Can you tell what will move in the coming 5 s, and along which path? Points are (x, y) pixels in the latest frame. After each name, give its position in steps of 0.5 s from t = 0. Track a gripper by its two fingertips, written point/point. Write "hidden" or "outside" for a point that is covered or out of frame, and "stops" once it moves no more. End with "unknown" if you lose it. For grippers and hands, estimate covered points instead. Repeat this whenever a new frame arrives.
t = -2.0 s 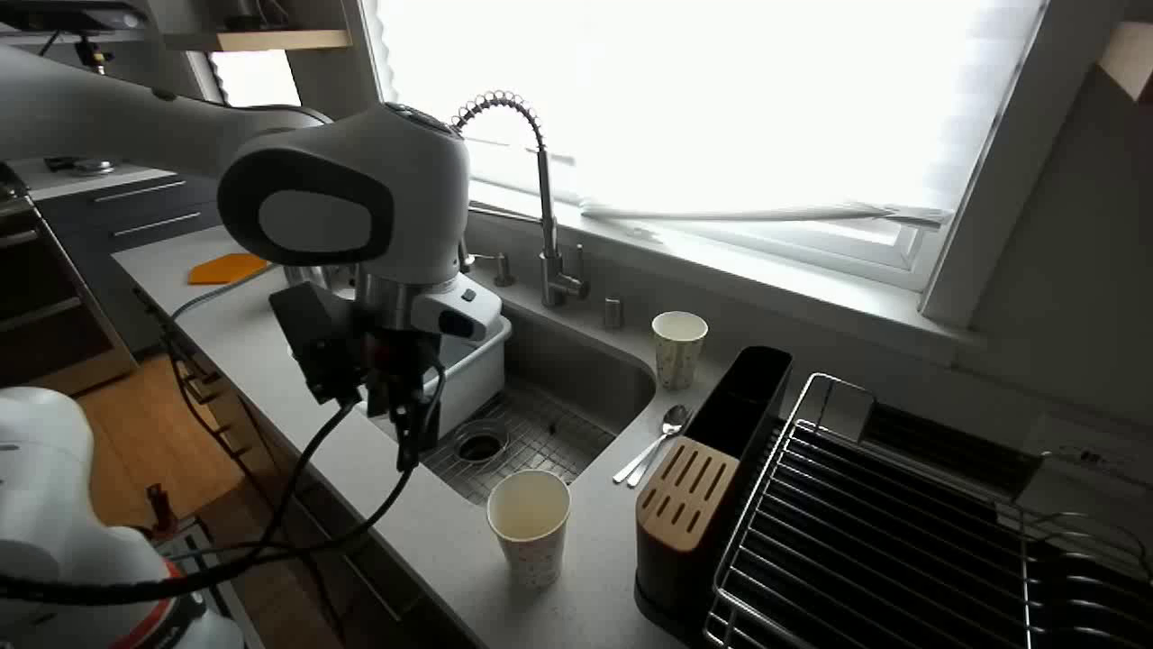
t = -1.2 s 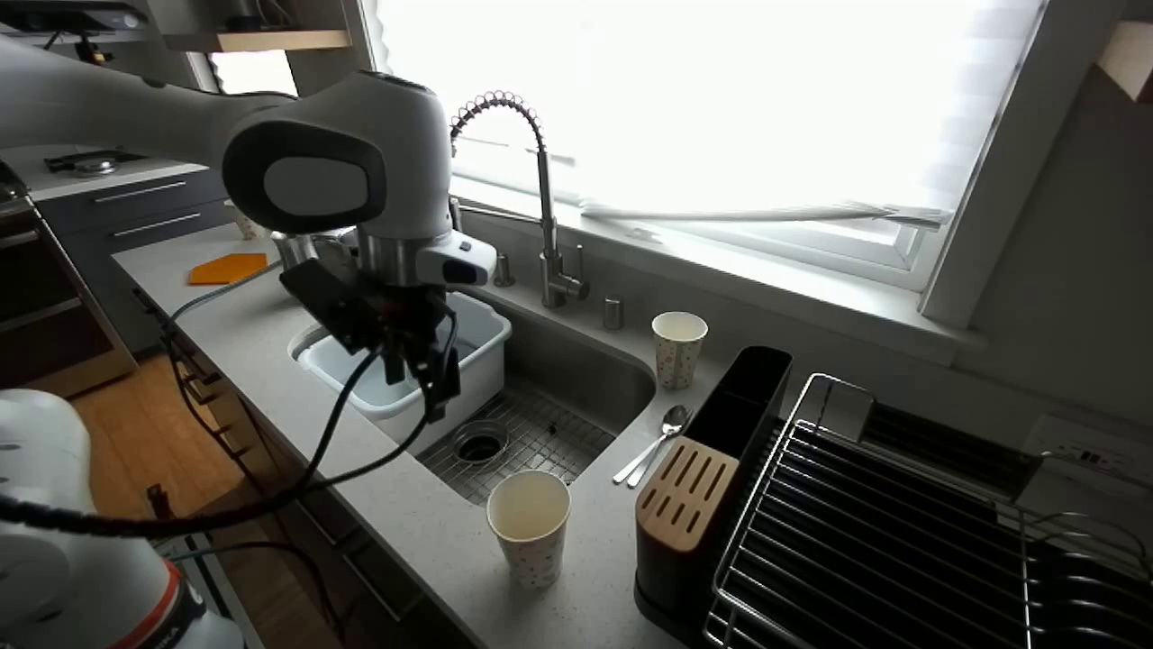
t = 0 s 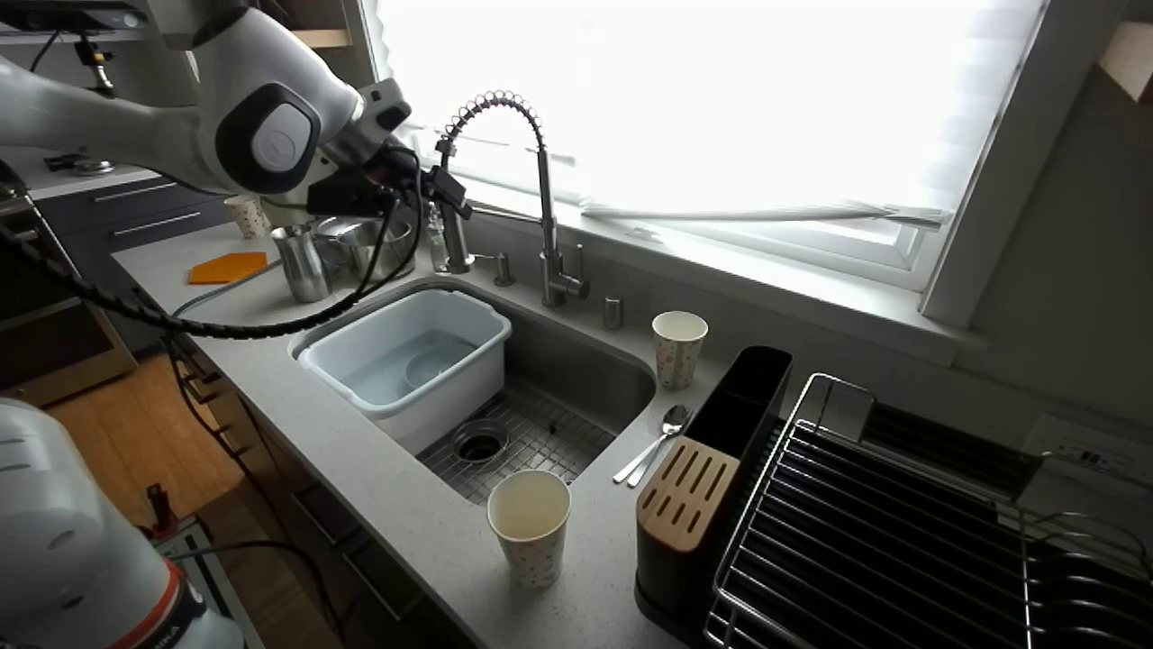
gripper: (468, 214)/(429, 214) (469, 217)/(430, 215) (481, 228)/(443, 224) (494, 238)/(456, 233) (505, 246)/(468, 237) (487, 281)/(451, 269) (488, 334)/(450, 317) (520, 367)/(474, 347) (518, 355)/(471, 337) (562, 307)/(512, 292) (590, 281)/(544, 262)

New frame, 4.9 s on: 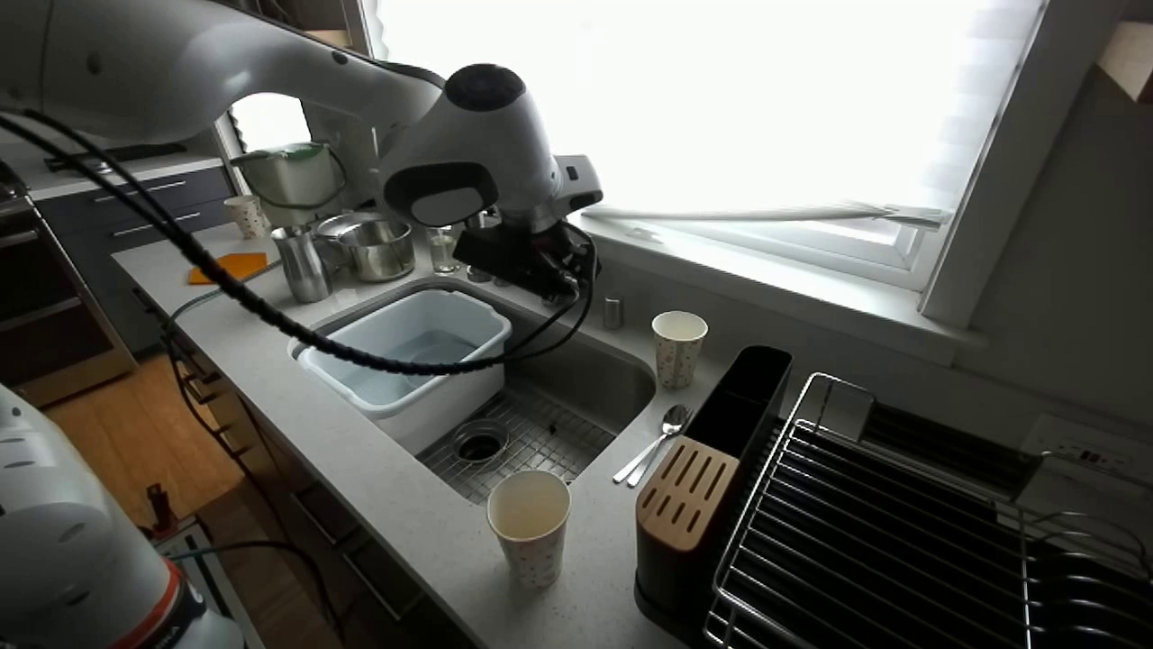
gripper: (582, 286)/(536, 267) (607, 276)/(562, 260) (613, 270)/(568, 256) (616, 267)/(572, 256) (615, 267)/(572, 256) (612, 257)/(568, 248) (613, 253)/(571, 247) (606, 252)/(578, 250) (607, 252)/(567, 249) (594, 252)/(577, 252) (587, 252)/(581, 251)

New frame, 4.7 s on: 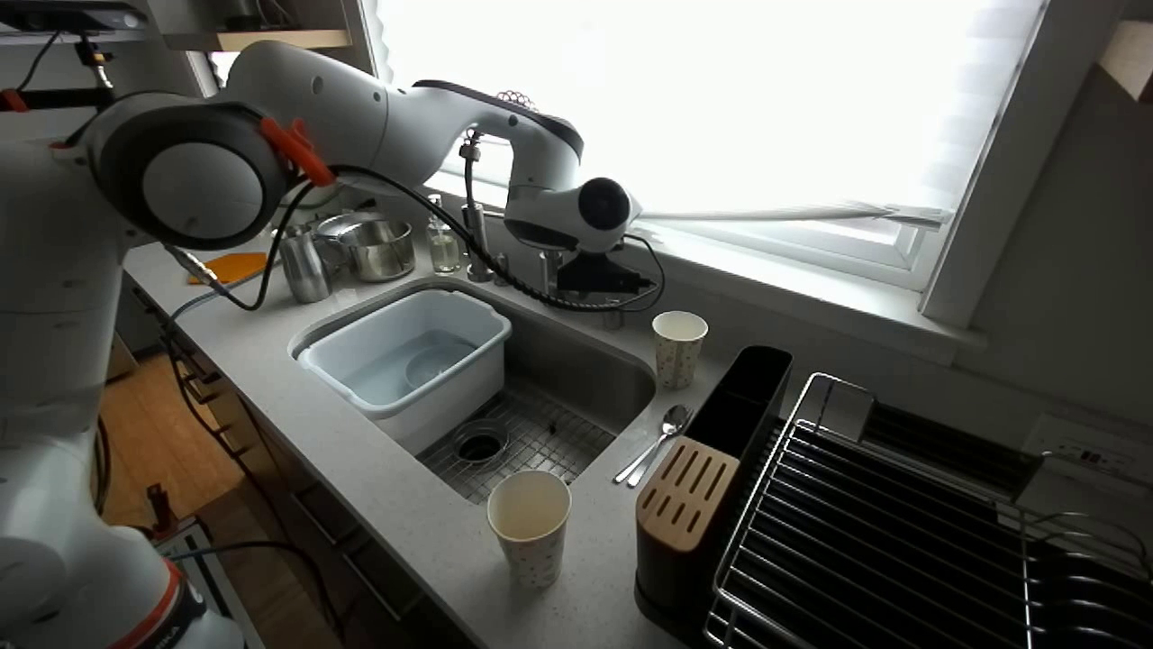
gripper: (589, 252)/(581, 252) (587, 252)/(581, 251) (587, 252)/(581, 251) (588, 252)/(582, 252) (589, 253)/(583, 253) (597, 257)/(583, 256) (619, 267)/(581, 262) (617, 260)/(572, 254) (596, 277)/(548, 261) (571, 306)/(521, 284) (570, 308)/(520, 287)

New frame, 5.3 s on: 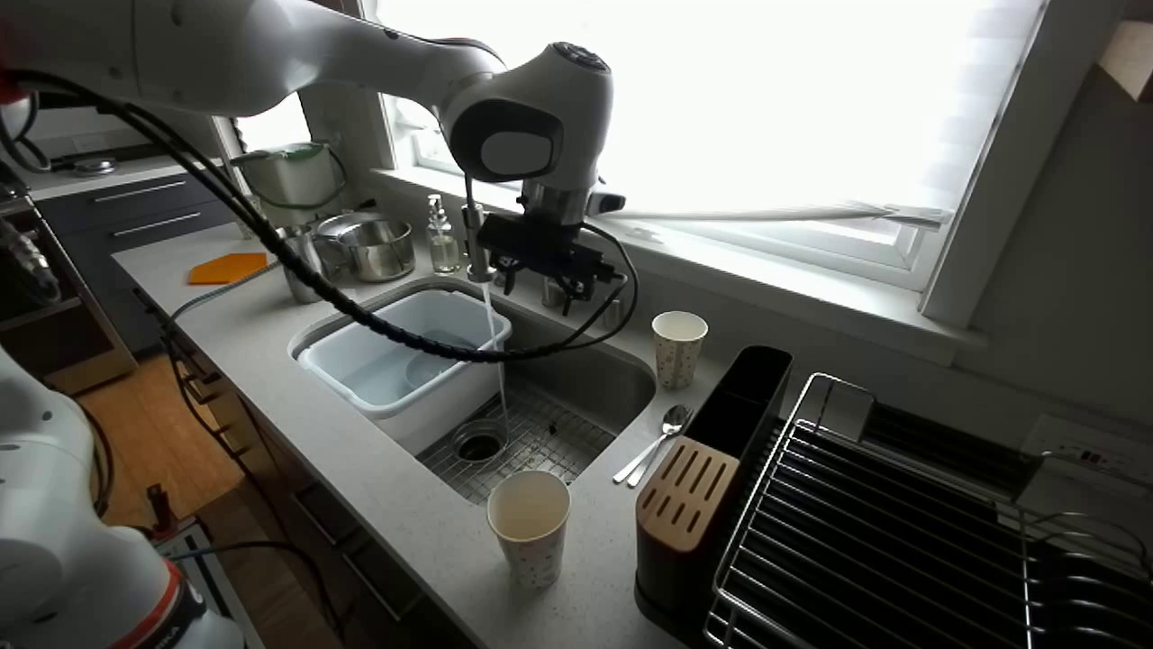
patterned paper cup: (530, 526) (530, 526) (530, 526) (530, 526) (530, 526) (530, 526) (530, 526) (530, 526) (530, 526) (528, 524) (543, 485)
gripper: (565, 314)/(511, 295) (539, 342)/(478, 316) (522, 415)/(457, 375) (503, 517)/(444, 453) (512, 537)/(456, 470) (543, 569)/(491, 498) (560, 588)/(510, 516) (556, 580)/(524, 528) (548, 556)/(534, 531) (543, 544)/(538, 535) (553, 512)/(552, 510)

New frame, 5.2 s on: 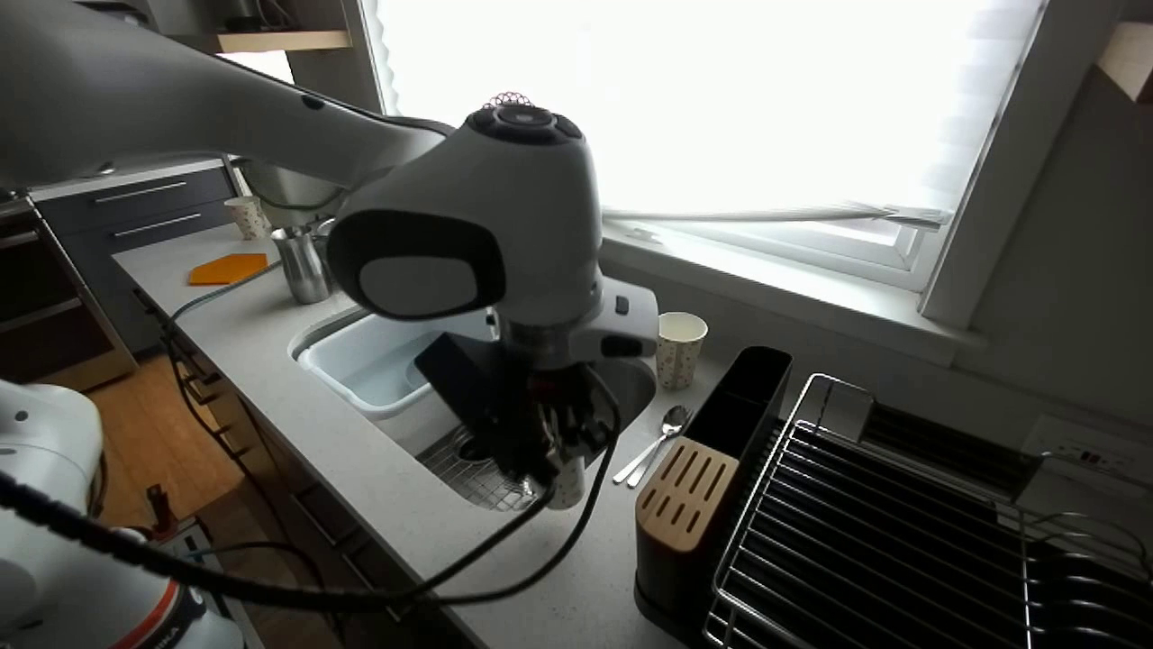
patterned paper cup: (555, 456) (530, 361) (519, 345) (510, 327) (508, 320) (507, 325) (506, 324) (505, 320) (502, 317) (501, 323) (501, 334)
gripper: (567, 461)/(565, 459) (554, 350)/(552, 349) (538, 331)/(536, 330) (534, 321)/(532, 321) (529, 312)/(527, 312) (526, 322)/(525, 321) (525, 321)/(524, 320) stops

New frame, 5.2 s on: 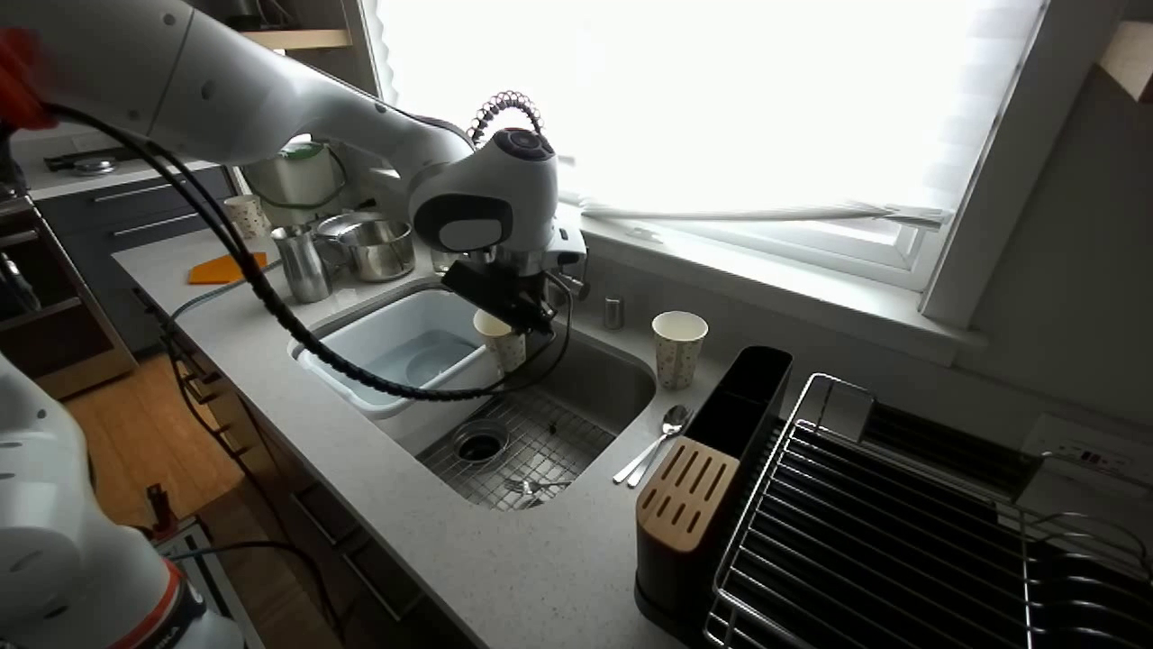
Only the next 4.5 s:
patterned paper cup: (501, 339) (498, 388) (512, 451) (524, 485) (533, 507) stops
gripper: (519, 333)/(518, 332) (519, 384)/(518, 383) (534, 444)/(532, 442) (538, 494)/(537, 492) (543, 520)/(542, 517) (571, 519)/(556, 477) (653, 389)/(610, 344) (689, 285)/(643, 263) (704, 291)/(660, 269) (713, 315)/(671, 290)

